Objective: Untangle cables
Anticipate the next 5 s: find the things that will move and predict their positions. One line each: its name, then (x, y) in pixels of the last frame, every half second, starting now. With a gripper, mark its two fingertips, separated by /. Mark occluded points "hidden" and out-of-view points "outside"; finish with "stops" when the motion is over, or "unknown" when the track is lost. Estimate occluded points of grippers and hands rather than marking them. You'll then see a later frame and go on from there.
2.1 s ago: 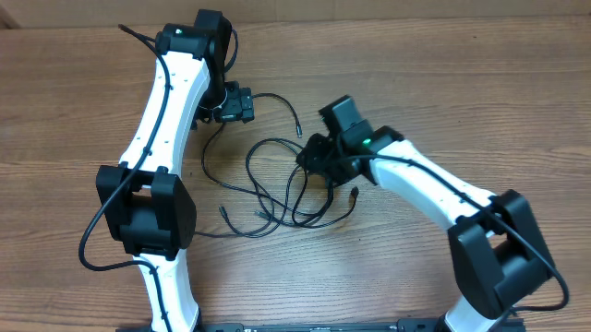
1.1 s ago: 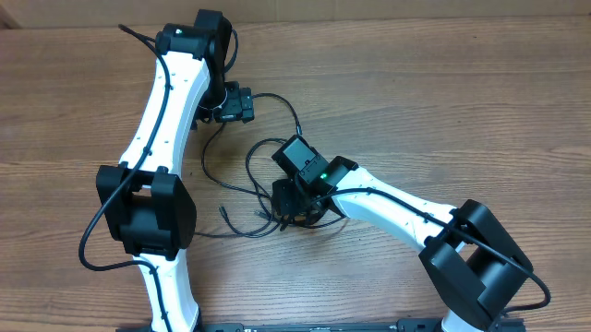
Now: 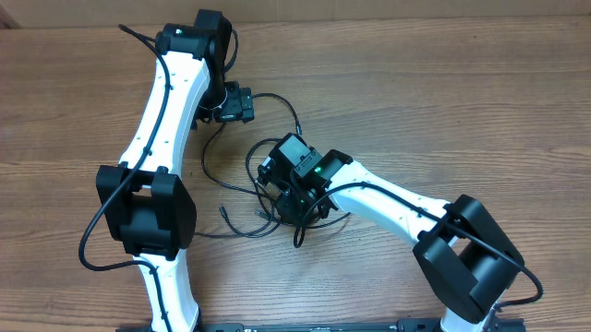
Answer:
tangled black cables: (271, 187) (271, 187) (271, 187) (271, 187) (271, 186) (264, 174) (265, 155) (273, 143) (280, 145) (281, 152) (285, 153)
robot's left gripper: (199, 128)/(244, 121) (199, 128)/(244, 121) (199, 128)/(244, 121) (199, 128)/(244, 121) (199, 128)/(244, 121) (199, 128)/(244, 121) (199, 128)/(244, 121) (199, 128)/(244, 121) (199, 128)/(244, 121) (206, 118)/(250, 109) (217, 121)/(256, 114)
robot's right gripper: (283, 213)/(292, 200) (284, 212)/(290, 202) (280, 215)/(292, 198) (286, 211)/(291, 203) (290, 208)/(290, 208) (274, 184)/(274, 184) (275, 134)/(275, 134) (309, 95)/(309, 95) (323, 119)/(323, 119) (328, 122)/(328, 122) (340, 129)/(340, 129)

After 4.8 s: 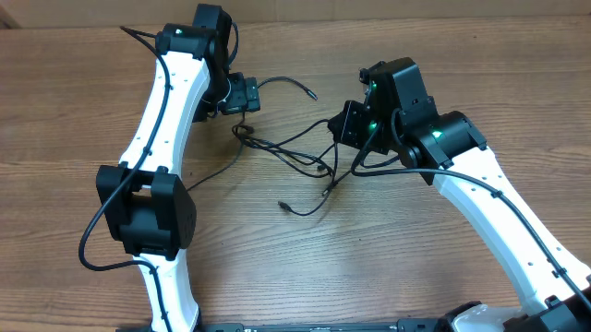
tangled black cables: (283, 152) (289, 153) (291, 154) (294, 157) (298, 162) (304, 166) (315, 170) (326, 174) (333, 173) stops
robot's left gripper: (210, 119)/(252, 110) (261, 122)/(294, 114) (282, 133)/(314, 134) (277, 137)/(304, 138) (281, 152)/(295, 152) (269, 151)/(282, 151) (272, 150)/(273, 150) stops
robot's right gripper: (334, 126)/(334, 126) (348, 130)/(348, 130) (349, 130)/(349, 130) (350, 130)/(350, 130) (350, 130)/(350, 130) (352, 132)/(352, 132) (371, 138)/(371, 138) (412, 147)/(412, 147) (429, 151)/(429, 151) (432, 153)/(432, 153) (435, 152)/(437, 152)

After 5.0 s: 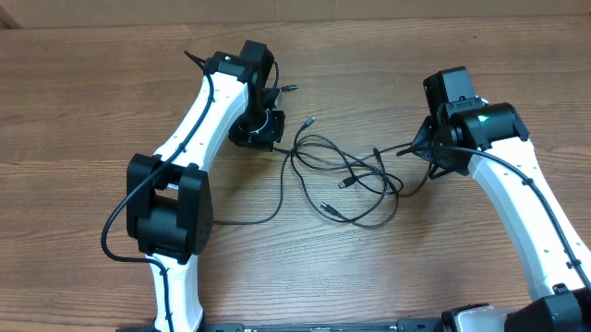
robot's left gripper: (270, 149)/(271, 149) (270, 148)/(271, 148) (270, 148)/(271, 148) (271, 146)/(271, 146) (270, 146)/(273, 146) (266, 145)/(277, 145) (260, 145)/(283, 145) (251, 145)/(292, 145) (251, 145)/(292, 145) (260, 140)/(299, 139) (292, 138)/(321, 136)
robot's right gripper: (435, 152)/(437, 152) (453, 146)/(453, 146) (458, 146)/(458, 146) (449, 149)/(449, 149) (445, 151)/(445, 151) stops

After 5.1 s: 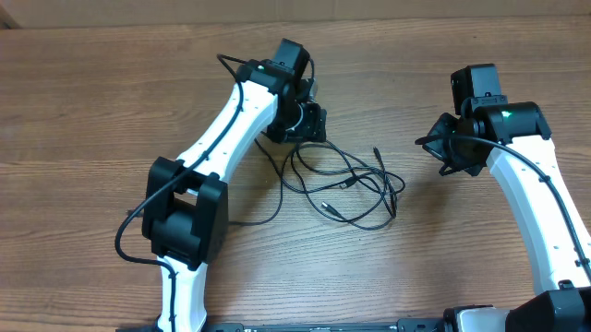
robot's left gripper: (298, 139)/(325, 138) (297, 145)/(318, 145) (293, 156)/(313, 157) (291, 166)/(311, 167) (294, 170)/(322, 171) (296, 171)/(322, 168) (295, 175)/(325, 175) (301, 176)/(321, 176) (294, 183)/(298, 183) stops
robot's right gripper: (441, 152)/(441, 152) (411, 151)/(436, 165) (371, 179)/(397, 185) (365, 188)/(382, 190) (370, 186)/(370, 186) (367, 176)/(367, 176) (371, 171)/(371, 171) (373, 168)/(373, 168) (374, 168)/(374, 168) (374, 159)/(374, 159) (406, 123)/(406, 123)

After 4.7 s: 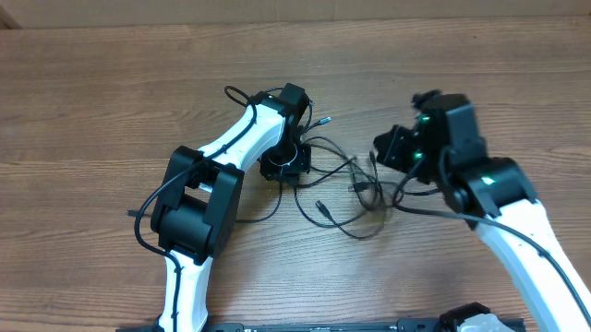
robot's left gripper: (295, 183)/(295, 183) (294, 182)/(295, 182) (293, 182)/(295, 182) (292, 182)/(295, 182) (292, 182)/(295, 182) (288, 187)/(288, 187) (259, 163)/(303, 165) (254, 160)/(297, 160) (271, 162)/(313, 160) (286, 183)/(318, 180) (284, 184)/(295, 184)
robot's right gripper: (379, 142)/(379, 142) (421, 116)/(421, 116) (426, 136)/(432, 139) (371, 178)/(395, 185) (352, 191)/(378, 194) (367, 193)/(368, 194) (359, 183)/(359, 183) (354, 168)/(354, 168) (360, 162)/(360, 162) stops

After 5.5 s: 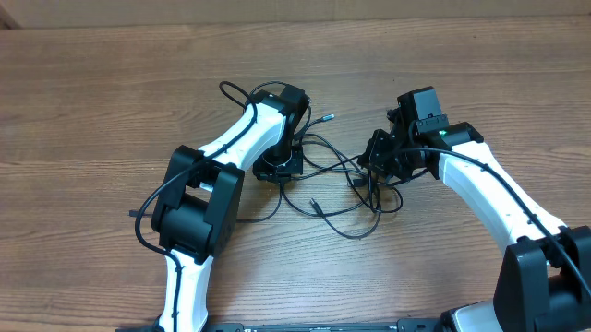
tangled black cables: (323, 176) (323, 176) (323, 176) (323, 176) (323, 175) (327, 172) (332, 171) (344, 168) (347, 171) (335, 162) (320, 141)
robot's left gripper: (281, 183)/(282, 183) (281, 182)/(281, 182) (280, 181)/(281, 181) (280, 181)/(280, 181) (279, 179)/(280, 179) (279, 179)/(279, 179) (279, 179)/(279, 179) (279, 179)/(279, 179) (279, 179)/(279, 179) (247, 177)/(248, 177) (210, 173)/(210, 173)
robot's right gripper: (361, 162)/(361, 162) (362, 163)/(362, 163) (363, 164)/(363, 164) (363, 164)/(363, 164) (365, 170)/(365, 170) (375, 160)/(375, 160) (385, 140)/(385, 140) (447, 121)/(447, 121) (457, 137)/(457, 137) (479, 131)/(479, 131) (522, 61)/(522, 61)

